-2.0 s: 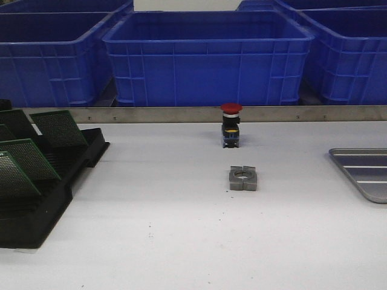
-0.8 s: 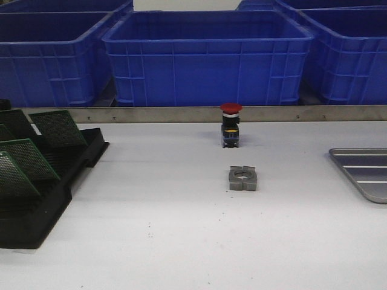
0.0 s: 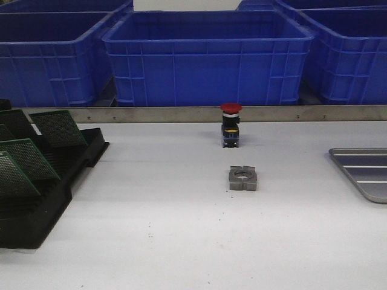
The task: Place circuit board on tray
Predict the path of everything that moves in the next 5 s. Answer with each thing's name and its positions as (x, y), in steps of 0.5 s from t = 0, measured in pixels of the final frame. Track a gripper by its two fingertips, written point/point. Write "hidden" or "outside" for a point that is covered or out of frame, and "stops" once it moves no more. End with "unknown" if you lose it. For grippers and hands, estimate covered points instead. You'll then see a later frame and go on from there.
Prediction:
green perforated circuit board: hidden hidden hidden hidden (36, 132) (171, 130) (177, 130) (182, 130) (183, 129) (187, 123) (188, 120)
robot's left gripper: outside outside outside outside (16, 110)/(16, 110) (166, 117)/(166, 117) (170, 115)/(170, 115) (170, 115)/(170, 115) (170, 115)/(170, 115) (175, 108)/(175, 108) (177, 103)/(178, 102)
robot's right gripper: outside outside outside outside outside outside outside outside (354, 91)/(367, 98) (225, 127)/(239, 129) (214, 129)/(215, 129)

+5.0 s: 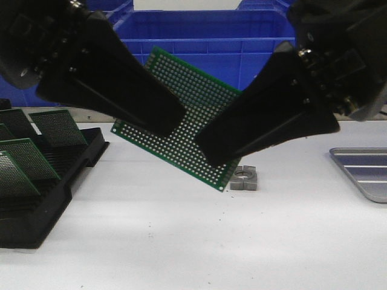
green perforated circuit board: (188, 120) (223, 158) (343, 121) (386, 144) (386, 158) (386, 172) (386, 178) stops
green perforated circuit board: (2, 175) (2, 175) (2, 175) (2, 175) (2, 175) (2, 175) (2, 175) (2, 175) (2, 175) (19, 149) (134, 109)
robot's left gripper: (177, 103)/(178, 102) (175, 89)/(193, 83) (173, 83)/(193, 79) (173, 83)/(193, 79) (165, 87)/(183, 89) (51, 81)/(44, 111) (1, 107)/outside outside (11, 158)/(8, 164) (22, 130)/(22, 130) (136, 78)/(136, 78)
robot's right gripper: (214, 129)/(215, 129) (246, 161)/(247, 161) (355, 129)/(356, 129) outside (383, 123)/outside (381, 117)/outside (380, 118)/outside (379, 119)/outside (376, 120)/outside (361, 124)/outside (319, 101)/(344, 106)

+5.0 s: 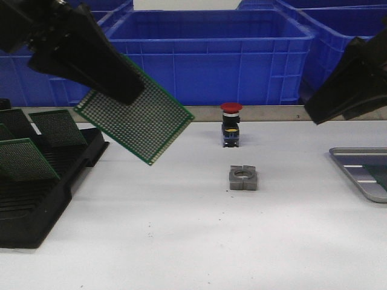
green perforated circuit board: (134, 109) (167, 87) (188, 70) (206, 92) (271, 125) (358, 133) (381, 164) (383, 177) stops
robot's left gripper: (136, 78)/(136, 78) (172, 53)/(172, 53) (189, 23)/(189, 23) (186, 26)/(194, 18) (175, 27)/(193, 20) (175, 27)/(193, 20) (175, 26)/(194, 19) (176, 26)/(194, 19) outside outside outside
robot's right gripper: (319, 101)/(344, 106) (233, 76)/(241, 74) (202, 70)/(208, 73) (206, 76)/(206, 76) (277, 116)/(278, 116) (368, 124)/(369, 125) (376, 146)/outside (371, 115)/outside (380, 58)/(380, 58) outside outside

